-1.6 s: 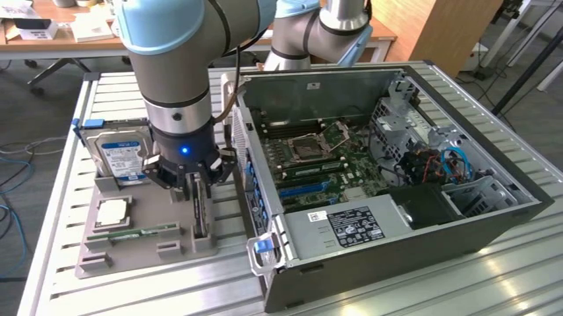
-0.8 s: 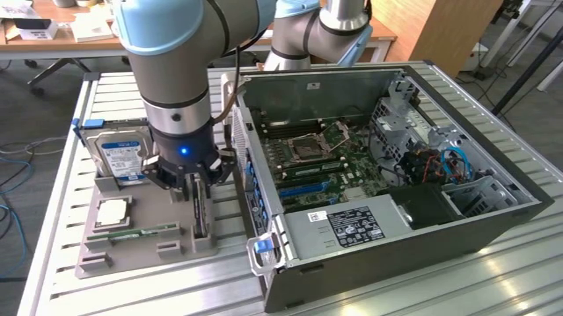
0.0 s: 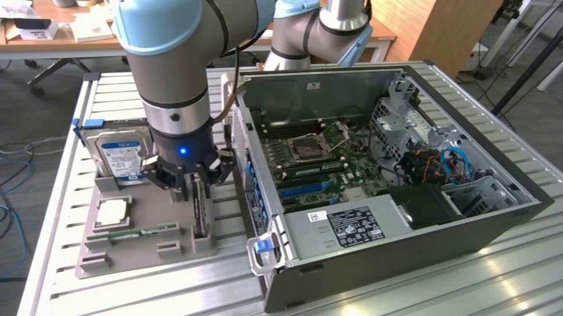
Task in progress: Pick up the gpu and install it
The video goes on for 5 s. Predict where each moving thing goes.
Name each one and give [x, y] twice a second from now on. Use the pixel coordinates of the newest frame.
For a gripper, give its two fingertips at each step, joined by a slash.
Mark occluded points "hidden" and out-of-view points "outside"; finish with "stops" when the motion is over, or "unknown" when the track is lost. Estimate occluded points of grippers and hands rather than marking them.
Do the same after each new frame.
graphics card with black fan: [199, 200] [199, 200] [199, 200] [199, 200] [199, 200] [198, 197] [197, 193] [196, 188] [195, 184] [194, 178] [193, 168]
gripper: [209, 197]/[189, 199] [206, 197]/[192, 199] [204, 197]/[194, 199] [204, 197]/[194, 199] [204, 197]/[194, 199] [204, 196]/[194, 197] [203, 192]/[193, 194] [202, 187]/[192, 189] [201, 181]/[191, 182] [200, 172]/[189, 174] [199, 163]/[187, 164]

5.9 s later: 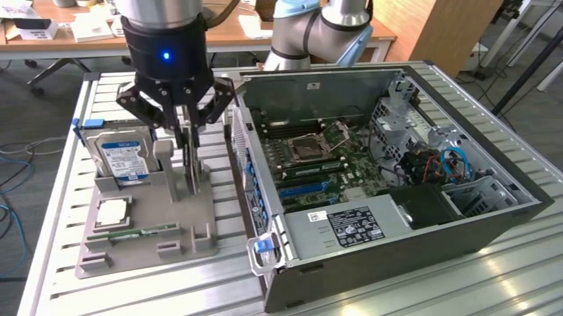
graphics card with black fan: [190, 151] [188, 139] [186, 125] [184, 111] [182, 98] [181, 91] [183, 91] [192, 90] [205, 89] [225, 87] [240, 86]
gripper: [195, 144]/[184, 145] [194, 132]/[181, 133] [192, 119]/[179, 120] [190, 107]/[176, 108] [188, 95]/[174, 96] [187, 90]/[173, 91] [189, 90]/[174, 91] [199, 89]/[185, 90] [213, 88]/[200, 89] [230, 86]/[216, 87] [247, 85]/[234, 85]

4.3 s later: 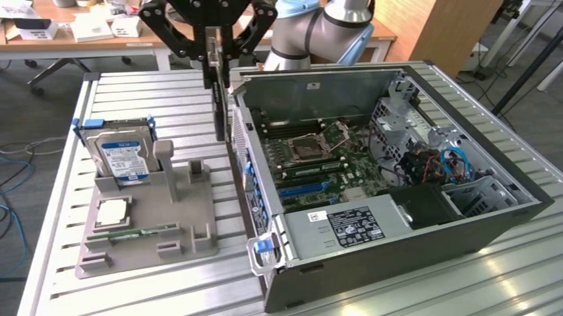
graphics card with black fan: [219, 88] [234, 87] [250, 86] [267, 85] [284, 84] [303, 83] [317, 83] [330, 82] [342, 81] [347, 80] [352, 80]
gripper: [223, 87]/[210, 88] [240, 85]/[227, 86] [257, 84]/[245, 84] [274, 82]/[262, 83] [291, 80]/[279, 81] [307, 79]/[295, 80] [322, 78]/[311, 78] [336, 76]/[325, 77] [348, 75]/[338, 76] [355, 75]/[345, 75] [356, 75]/[346, 75]

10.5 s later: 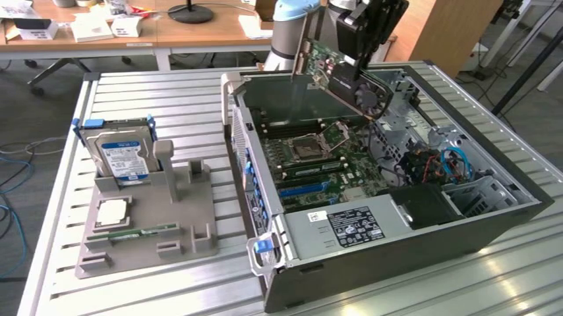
graphics card with black fan: [346, 78] [344, 78] [342, 79] [340, 79] [339, 80] [338, 81] [337, 82] [336, 83] stops

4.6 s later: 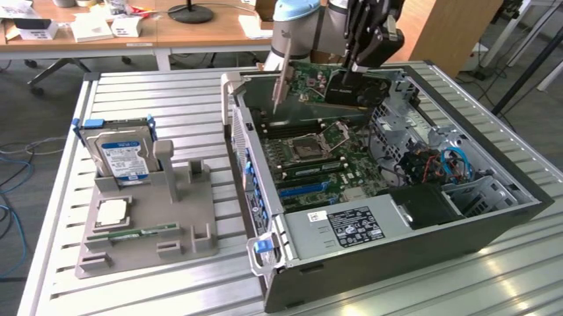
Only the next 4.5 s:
graphics card with black fan: [334, 85] [334, 87] [335, 88] [336, 89] [338, 89] [339, 91] [339, 92] [339, 94] [339, 96] [337, 101]
gripper: [346, 77]/[348, 84] [345, 78]/[349, 85] [344, 79]/[349, 86] [344, 79]/[349, 86] [347, 79]/[352, 86] [349, 80]/[354, 86] [349, 80]/[354, 87] [349, 81]/[354, 87] [348, 86]/[352, 92] [346, 91]/[350, 98]

